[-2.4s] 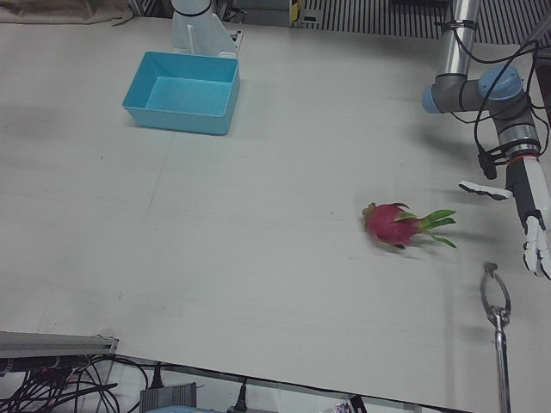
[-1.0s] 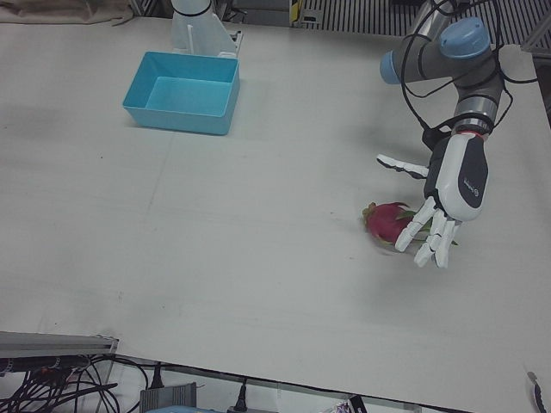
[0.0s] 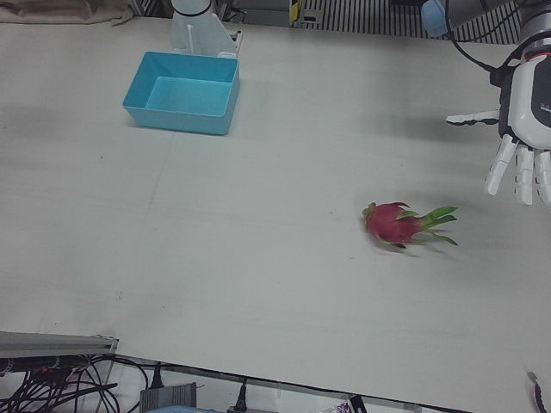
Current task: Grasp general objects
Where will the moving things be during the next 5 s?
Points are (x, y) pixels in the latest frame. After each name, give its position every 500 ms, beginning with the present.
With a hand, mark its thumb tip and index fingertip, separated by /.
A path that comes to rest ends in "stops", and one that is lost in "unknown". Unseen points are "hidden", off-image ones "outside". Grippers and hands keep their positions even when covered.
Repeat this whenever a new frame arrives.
five-fingered robot hand: (447, 120)/(490, 192) (428, 138)/(452, 207) (410, 156)/(415, 222) (406, 166)/(409, 232) (402, 176)/(403, 242) (383, 180)/(378, 244) (377, 185)/(374, 248) (371, 187)/(369, 250) (364, 187)/(363, 249) (357, 187)/(358, 249) (356, 190)/(361, 245)

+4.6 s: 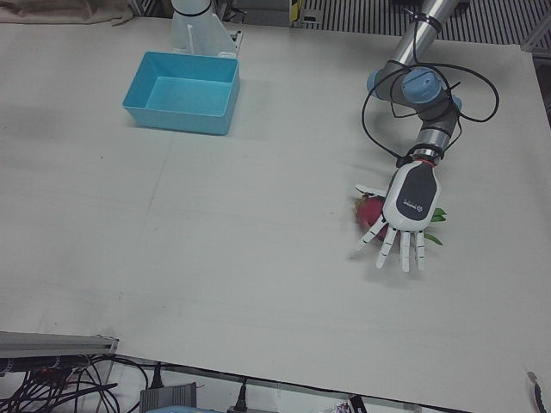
pink dragon fruit: (391, 220) (392, 221) (393, 221) (406, 212) (416, 206) stops
five-fingered robot hand: (356, 187)/(357, 249) (356, 191)/(361, 244) (356, 195)/(365, 240) (362, 205)/(371, 232) (367, 208)/(375, 226) (366, 192)/(371, 226) (365, 176)/(368, 226) (372, 174)/(374, 231) (383, 180)/(387, 239) (391, 183)/(400, 244) (397, 184)/(411, 247)

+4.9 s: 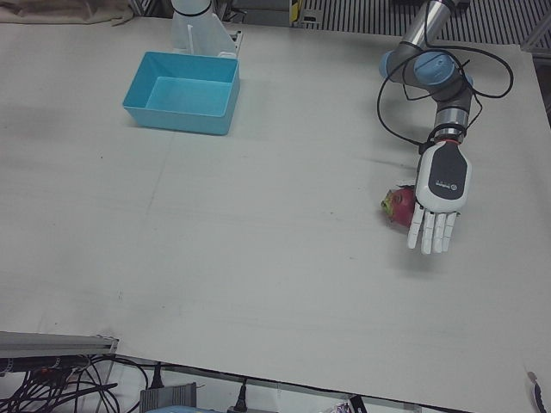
pink dragon fruit: (416, 206) (415, 206) (415, 207) (414, 207) (413, 209) (411, 211) (411, 211) (410, 210) (397, 204) (370, 188) (318, 151)
five-fingered robot hand: (397, 184)/(411, 247) (397, 184)/(414, 247) (398, 184)/(416, 246) (399, 183)/(419, 246) (395, 185)/(415, 249) (392, 187)/(411, 249) (387, 186)/(407, 244) (388, 185)/(406, 238) (379, 178)/(392, 229) (356, 162)/(362, 215) (317, 123)/(303, 173)

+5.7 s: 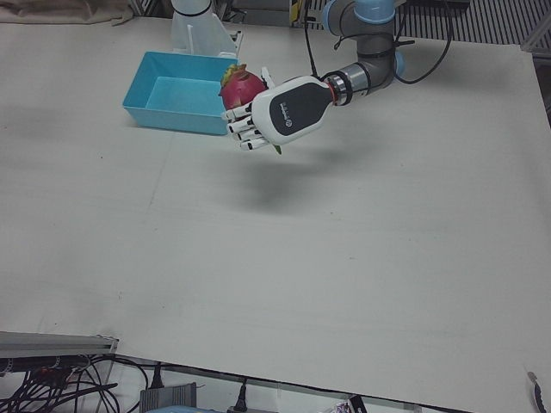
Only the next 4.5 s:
pink dragon fruit: (249, 100) (232, 74) (219, 55) (214, 46) (197, 36) (181, 26) (172, 30) (174, 52) (176, 74) (176, 86)
five-fingered robot hand: (264, 70)/(224, 116) (249, 47)/(205, 85) (239, 33)/(193, 63) (238, 33)/(189, 51) (220, 21)/(173, 42) (201, 9)/(157, 33) (187, 2)/(141, 29) (179, 1)/(125, 33) (171, 1)/(109, 37) (167, 1)/(101, 39)

